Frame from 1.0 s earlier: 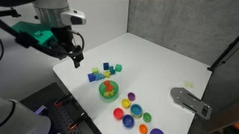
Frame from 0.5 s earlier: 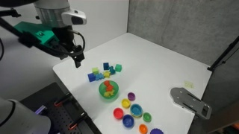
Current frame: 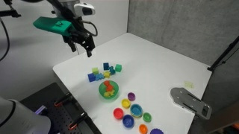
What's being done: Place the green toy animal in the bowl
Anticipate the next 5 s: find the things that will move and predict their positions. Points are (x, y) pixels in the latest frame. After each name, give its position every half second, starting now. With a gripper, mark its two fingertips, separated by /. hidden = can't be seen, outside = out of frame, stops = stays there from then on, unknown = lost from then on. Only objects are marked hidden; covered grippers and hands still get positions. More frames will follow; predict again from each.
gripper: (89, 57)/(75, 52) (102, 50)/(89, 47) (109, 46)/(97, 43) (109, 46)/(98, 42) (112, 50)/(102, 45) (112, 57)/(104, 53) (112, 63)/(104, 60) (114, 67)/(106, 65) (114, 69)/(106, 67) (115, 71)/(107, 69) (114, 71)/(110, 71)

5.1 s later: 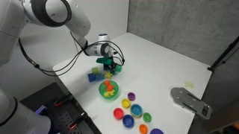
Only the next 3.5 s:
dark green toy animal: (112, 70) (114, 70) (115, 70) (108, 77) (112, 89) (113, 91) stops
gripper: (113, 71)/(111, 71) (117, 71)/(116, 71) (117, 71)/(116, 71) (110, 78)/(109, 78) (107, 86)/(103, 84) (105, 84)/(97, 79) (105, 74)/(97, 67) (104, 64)/(95, 57)

